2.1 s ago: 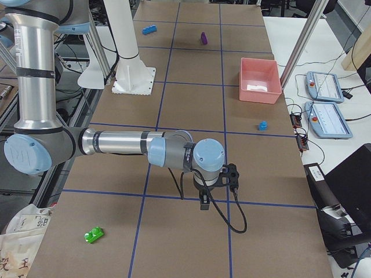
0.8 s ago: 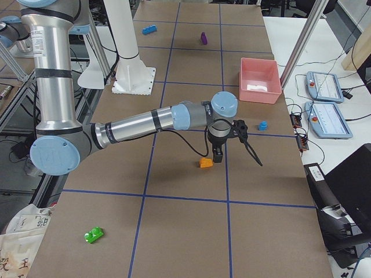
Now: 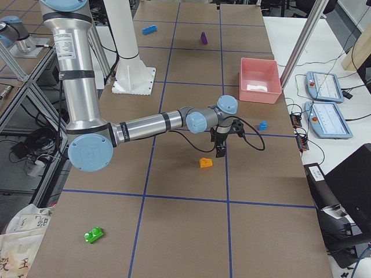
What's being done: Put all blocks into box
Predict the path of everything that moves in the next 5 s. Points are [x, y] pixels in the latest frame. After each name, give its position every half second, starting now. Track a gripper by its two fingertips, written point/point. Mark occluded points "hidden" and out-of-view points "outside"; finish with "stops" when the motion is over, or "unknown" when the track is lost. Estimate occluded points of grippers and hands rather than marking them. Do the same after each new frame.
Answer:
orange block: [206, 163] [206, 163] [206, 163] [207, 159] [210, 151] [212, 142] [219, 127] [229, 110] [238, 92] [243, 82] [245, 78]
robot's left gripper: [218, 6]/[217, 11] [218, 7]/[217, 11] [219, 7]/[218, 11] [219, 7]/[218, 11] [219, 10]/[218, 14] [218, 16]/[214, 21] [214, 22]/[207, 26] [208, 29]/[200, 33] [208, 34]/[200, 37] [207, 36]/[199, 39] [206, 39]/[198, 42]
robot's right gripper: [213, 142]/[218, 157] [210, 147]/[214, 162] [204, 152]/[209, 166] [202, 156]/[206, 168] [204, 159]/[206, 164] [209, 146]/[210, 152] [218, 121]/[218, 127] [229, 99]/[229, 104] [238, 86]/[237, 91] [240, 78]/[239, 83] [241, 74]/[240, 78]

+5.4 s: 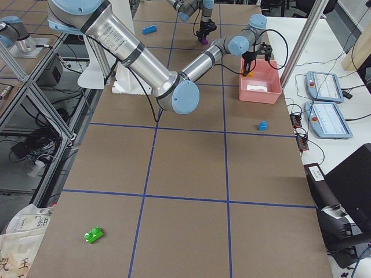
orange block: [248, 74] [252, 75] [256, 77] [254, 81] [248, 86] [248, 86] [248, 86] hidden hidden hidden [248, 86]
purple block: [204, 38] [204, 36] [204, 31] [210, 26] [222, 24] [236, 36] [250, 48] [256, 56] [256, 60] [254, 67] [251, 75]
robot's left gripper: [204, 40]/[199, 42] [203, 39]/[200, 41] [202, 33]/[199, 35] [209, 27]/[206, 29] [222, 26]/[220, 27] [243, 40]/[243, 42] [255, 50]/[255, 52] [256, 58]/[256, 61] stops
robot's right gripper: [244, 72]/[244, 76] [250, 72]/[250, 76] [254, 76]/[255, 80] [256, 74]/[257, 82] [263, 66]/[264, 77] [268, 81]/[271, 92] [270, 95]/[274, 105] [270, 108]/[275, 118] [263, 114]/[268, 124] [262, 122]/[266, 131] [263, 125]/[265, 129]

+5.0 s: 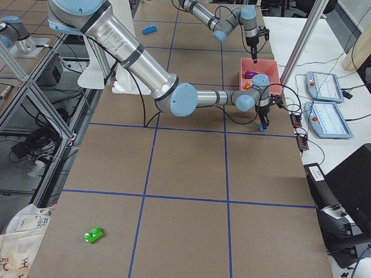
small blue block: [263, 126] [268, 107] [271, 90] [270, 78] [267, 74] [261, 76] [254, 85] hidden hidden hidden hidden
robot's left gripper: [255, 60]/[255, 64] [254, 52]/[254, 59] [249, 36]/[247, 44] [232, 22]/[228, 30] [215, 13]/[211, 20] [200, 8]/[201, 15] [190, 10]/[193, 16] [179, 19]/[184, 24] [171, 19]/[175, 24] [165, 23]/[169, 28] [161, 23]/[165, 29]
robot's right gripper: [263, 125]/[265, 129] [269, 110]/[271, 115] [273, 85]/[274, 90] [272, 73]/[273, 77] [267, 74]/[269, 78] [264, 71]/[265, 76] [263, 62]/[265, 72] [260, 62]/[261, 73] [249, 82]/[253, 94] [239, 103]/[245, 116] [231, 118]/[237, 133]

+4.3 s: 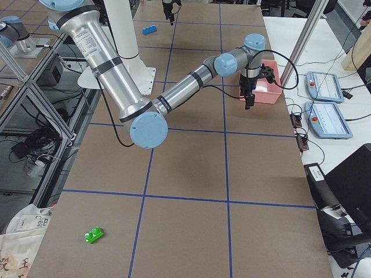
robot's left gripper: [167, 21]/[171, 27] [162, 23]/[166, 28] [158, 25]/[162, 30] [155, 25]/[159, 31] [153, 26]/[156, 31] [152, 26]/[155, 32] [150, 26]/[153, 32] [150, 27]/[153, 33] stops
robot's right gripper: [242, 97]/[247, 109] [235, 112]/[241, 126] [223, 127]/[228, 141] [214, 132]/[220, 147] [213, 133]/[218, 148] [213, 133]/[218, 148] [213, 134]/[218, 149] [213, 134]/[218, 149] [212, 134]/[218, 150] [210, 135]/[215, 151] [209, 136]/[214, 152]

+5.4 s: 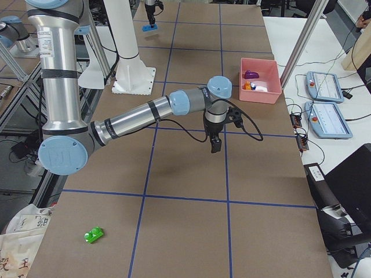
long blue block: [150, 28] [150, 27] [150, 29] [151, 31] [152, 34] [155, 34] [161, 34] [166, 33] [174, 32] [182, 31] [190, 31]
robot's left gripper: [151, 28]/[152, 30] [150, 28]/[152, 29] [150, 28]/[152, 30] [150, 30]/[152, 31] [152, 35]/[154, 35] [155, 37]/[157, 37] [162, 36]/[165, 35] [166, 35]/[168, 34] [171, 33]/[173, 32] [179, 32]/[182, 29] [190, 33]/[193, 30]
robot's right gripper: [208, 136]/[214, 152] [209, 137]/[214, 153] [209, 137]/[214, 153] [206, 142]/[211, 158] [202, 146]/[206, 163] [200, 149]/[204, 165] [191, 156]/[194, 173] [163, 175]/[167, 193] [137, 193]/[143, 211] [129, 205]/[135, 224] [119, 209]/[124, 228]

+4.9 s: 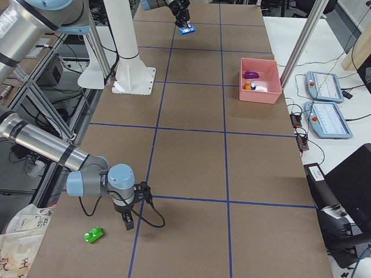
long blue block: [187, 30] [197, 33] [208, 36] [218, 40] [228, 47] [239, 53] [249, 62] [251, 72] [252, 80] hidden hidden
green block: [94, 235] [94, 235] [94, 235] [94, 234] [96, 234] [97, 233] [102, 222] [119, 215] [142, 202] [180, 171] [219, 141]
robot's left gripper: [187, 32]/[189, 30] [200, 36]/[203, 33] [210, 39]/[212, 36] [217, 42]/[219, 39] [228, 48]/[230, 46] [238, 54]/[241, 51] [247, 62]/[251, 59] [251, 63]/[255, 60] [247, 64]/[258, 56] [252, 59]/[263, 51] [257, 49]/[268, 45]
robot's right gripper: [123, 208]/[129, 226] [104, 216]/[111, 235] [92, 227]/[98, 246] [90, 226]/[96, 245] [92, 227]/[96, 242] [96, 228]/[99, 235] [101, 216]/[104, 222] [114, 210]/[117, 216] [139, 203]/[142, 210] [182, 190]/[185, 198] [231, 151]/[234, 158]

